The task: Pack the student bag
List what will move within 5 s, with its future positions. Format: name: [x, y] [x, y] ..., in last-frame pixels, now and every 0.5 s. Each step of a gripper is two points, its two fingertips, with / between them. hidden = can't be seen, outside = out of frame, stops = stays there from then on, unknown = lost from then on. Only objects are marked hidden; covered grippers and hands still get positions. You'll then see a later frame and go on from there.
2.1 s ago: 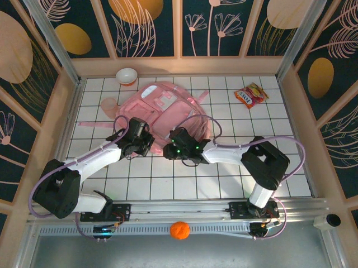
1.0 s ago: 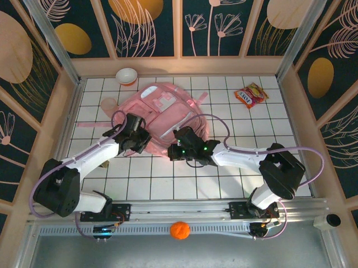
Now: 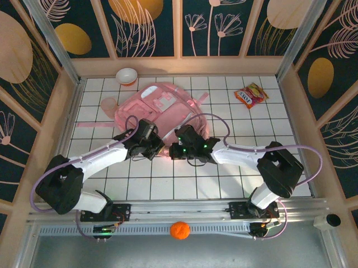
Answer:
pink backpack: [162, 118] [163, 120] [169, 125] [173, 126] [172, 125] [171, 124] stops
robot's left gripper: [162, 147]/[162, 146] [153, 146]/[153, 145] [135, 138]/[136, 137] [139, 141]/[145, 132] [152, 149]/[155, 144] [149, 142]/[149, 142] [143, 142]/[143, 142] [145, 137]/[145, 137] [146, 132]/[146, 132] stops
robot's right gripper: [171, 152]/[171, 152] [190, 142]/[190, 142] [173, 155]/[173, 155] [164, 155]/[164, 155] [164, 156]/[164, 156] [180, 149]/[180, 149] [203, 137]/[203, 137] [176, 149]/[185, 149] [175, 147]/[183, 145] [179, 144]/[179, 144] [201, 134]/[201, 134]

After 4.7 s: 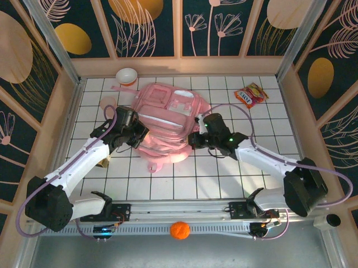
pink backpack: [168, 122] [170, 123] [169, 126] [168, 127] [168, 127] [168, 127] [168, 127] [168, 128] [169, 130] stops
robot's left gripper: [146, 132]/[146, 132] [150, 132]/[150, 132] [147, 137]/[147, 137] [143, 140]/[149, 132] [140, 115]/[150, 116] [158, 133]/[161, 146] [168, 137]/[167, 151] [168, 143]/[168, 145] [168, 133]/[168, 133] stops
robot's right gripper: [189, 139]/[189, 139] [206, 129]/[206, 129] [208, 125]/[208, 125] [195, 133]/[203, 132] [199, 133]/[205, 126] [200, 138]/[205, 129] [199, 139]/[204, 130] [199, 137]/[204, 129] [200, 136]/[205, 128] [193, 140]/[196, 132] [194, 136]/[194, 136]

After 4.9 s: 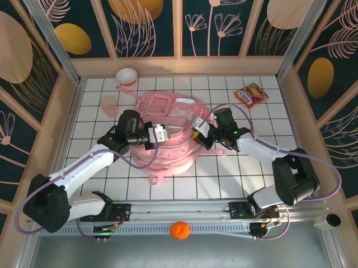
robot's left gripper: [169, 134]/[169, 134] [169, 136]/[169, 136] [170, 135]/[170, 136] [171, 136]/[171, 137] [171, 135]/[171, 135] [170, 131]/[171, 131] [176, 128]/[178, 131] [145, 118]/[156, 121] [145, 138]/[150, 136] [146, 133]/[146, 133] [150, 125]/[152, 123]
robot's right gripper: [193, 137]/[193, 137] [200, 128]/[200, 128] [202, 124]/[205, 120] [187, 136]/[190, 127] [184, 136]/[185, 132] [184, 136]/[185, 135] [187, 135]/[187, 135] [193, 138]/[193, 138] [191, 140]/[192, 140] [189, 143]/[190, 143] [175, 148]/[175, 148]

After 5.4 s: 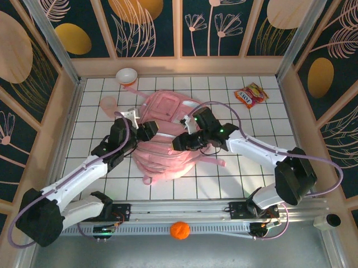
pink backpack: [171, 134] [171, 133] [172, 133] [169, 133] [169, 134] [170, 135] [174, 136] [178, 137] [181, 139] [183, 141] [186, 143]
robot's left gripper: [149, 125]/[156, 123] [139, 136]/[148, 133] [139, 139]/[148, 136] [146, 136]/[154, 136] [156, 140]/[164, 144] [161, 141]/[164, 143] [158, 139]/[158, 139] [152, 139]/[152, 139] [154, 140]/[154, 140] [149, 137]/[150, 137] [153, 130]/[153, 130]
robot's right gripper: [172, 148]/[177, 148] [185, 144]/[189, 135] [180, 151]/[180, 140] [175, 137]/[175, 137] [172, 139]/[172, 139] [172, 139]/[172, 139] [177, 137]/[177, 137] [184, 143]/[186, 133] [163, 146]/[168, 136] [171, 140]/[171, 140] [182, 141]/[182, 140]

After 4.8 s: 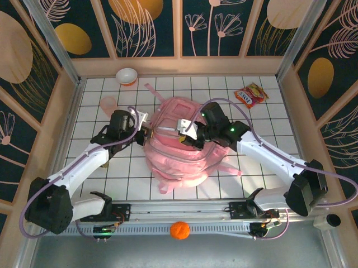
pink backpack: [185, 142] [187, 143] [189, 144] [188, 144] [179, 140] [177, 138] [179, 138] [186, 137] stops
robot's left gripper: [150, 130]/[150, 130] [149, 125]/[155, 131] [165, 128]/[167, 142] [173, 133]/[173, 133] [160, 120]/[160, 120] [163, 119]/[164, 120] [161, 117]/[166, 121] [107, 122]/[127, 120] [88, 138]/[108, 145] [88, 153]/[106, 162] [90, 152]/[109, 160]
robot's right gripper: [179, 140]/[179, 139] [184, 141]/[184, 141] [184, 144]/[184, 144] [185, 139]/[186, 132] [201, 130]/[211, 127] [184, 130]/[194, 123] [178, 120]/[178, 119] [189, 122]/[190, 121] [188, 124]/[189, 123] [185, 125]/[186, 125] [185, 125]/[186, 125]

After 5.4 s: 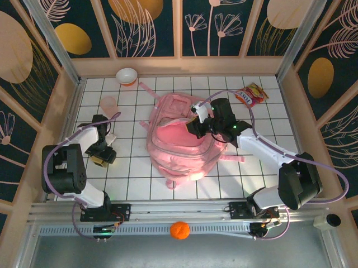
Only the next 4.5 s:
pink backpack: [185, 137] [181, 136] [177, 135] [176, 135] [176, 135] [176, 135] [176, 135] stops
small gold box: [101, 157] [120, 140] [139, 123] [153, 125] [159, 128] [161, 128] [160, 130] [158, 132] [155, 134] [155, 136]
robot's left gripper: [95, 155]/[108, 161] [99, 135]/[112, 137] [133, 123]/[143, 120] [151, 131]/[159, 125] [155, 131]/[165, 121] [154, 129]/[163, 120] [154, 131]/[167, 122] [156, 130]/[166, 127] [148, 134]/[156, 130] [149, 135]/[155, 131]
robot's right gripper: [185, 125]/[186, 125] [184, 123]/[185, 122] [175, 121]/[176, 121] [172, 121]/[173, 121] [171, 121]/[172, 120] [171, 121]/[172, 121] [170, 122]/[171, 122] [171, 123]/[172, 123] stops

